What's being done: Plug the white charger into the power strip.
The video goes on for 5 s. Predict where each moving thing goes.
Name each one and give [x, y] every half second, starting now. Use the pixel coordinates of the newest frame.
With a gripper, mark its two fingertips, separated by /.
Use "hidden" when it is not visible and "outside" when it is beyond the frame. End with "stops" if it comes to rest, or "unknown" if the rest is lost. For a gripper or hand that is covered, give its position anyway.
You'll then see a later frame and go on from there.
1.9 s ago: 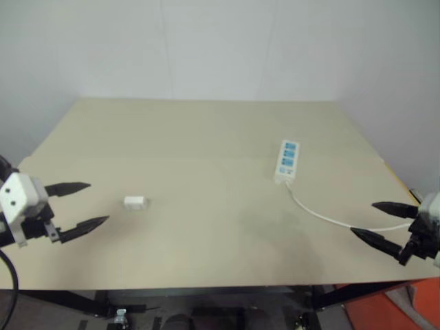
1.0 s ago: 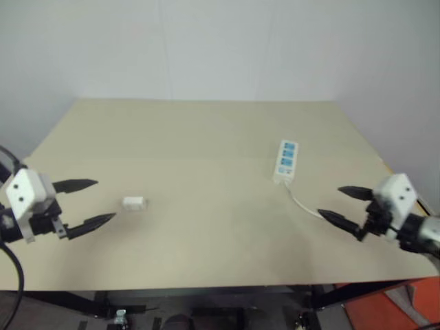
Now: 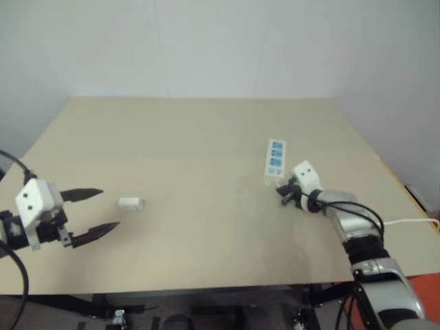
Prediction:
white power strip with blue sockets: [275, 161] [252, 176] [251, 176] [250, 176] [250, 176] [249, 177] [247, 173] [218, 187] [203, 223] [202, 226] [199, 227]
white charger: [131, 204] [129, 205] [127, 205] [127, 205] [127, 205] [126, 206] [124, 206] [123, 207] stops
left gripper: [104, 191]/[120, 223] [106, 186]/[122, 218] [107, 185]/[122, 217] [107, 184]/[122, 216] [107, 184]/[122, 216] [107, 184]/[122, 215] [107, 184]/[122, 215] [111, 180]/[124, 212] [115, 181]/[123, 216] [120, 168]/[124, 203] [136, 169]/[133, 197]
right gripper: [280, 187]/[276, 190] [266, 202]/[263, 208] [283, 176]/[265, 189] [275, 180]/[256, 190] [268, 184]/[248, 190] [261, 187]/[240, 190] [259, 184]/[240, 187] [243, 187]/[225, 206] [226, 212]/[219, 239] [223, 213]/[218, 241] [220, 213]/[215, 241]

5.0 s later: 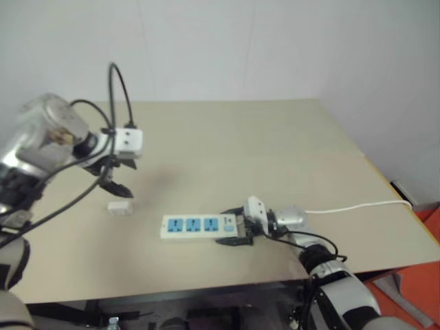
white charger: [120, 208] [122, 207] [124, 206] [133, 198] [175, 170] [214, 146] [217, 164] [215, 181] [214, 190] [212, 201] [211, 219]
left gripper: [136, 169]/[133, 197] [134, 180]/[132, 206] [132, 191]/[131, 215] [139, 191]/[139, 212] [182, 161]/[183, 176] [223, 135]/[226, 146] [225, 150]/[228, 162] [222, 167]/[225, 179] [221, 177]/[224, 189] [219, 188]/[222, 200] [218, 208]/[220, 220]

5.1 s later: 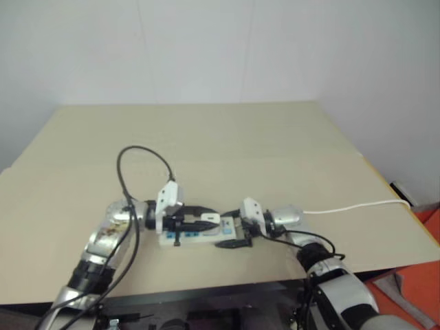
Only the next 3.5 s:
white power strip with blue sockets: [197, 232] [197, 232] [197, 232] [197, 232] [197, 232] [199, 232] [205, 231] [207, 230]
white charger: [210, 223] [212, 224] [209, 226] [208, 227] [208, 228] [210, 227] [217, 227] [221, 226]
left gripper: [218, 213]/[219, 225] [220, 214]/[222, 226] [216, 217]/[218, 228] [213, 218]/[216, 231] [205, 219]/[210, 238] [199, 207]/[199, 238] [179, 190]/[178, 222] [166, 179]/[164, 213]
right gripper: [218, 217]/[214, 245] [218, 217]/[214, 245] [217, 217]/[213, 245] [217, 217]/[213, 245] [217, 218]/[212, 245] [220, 217]/[215, 245] [234, 216]/[231, 245] [245, 217]/[245, 243]

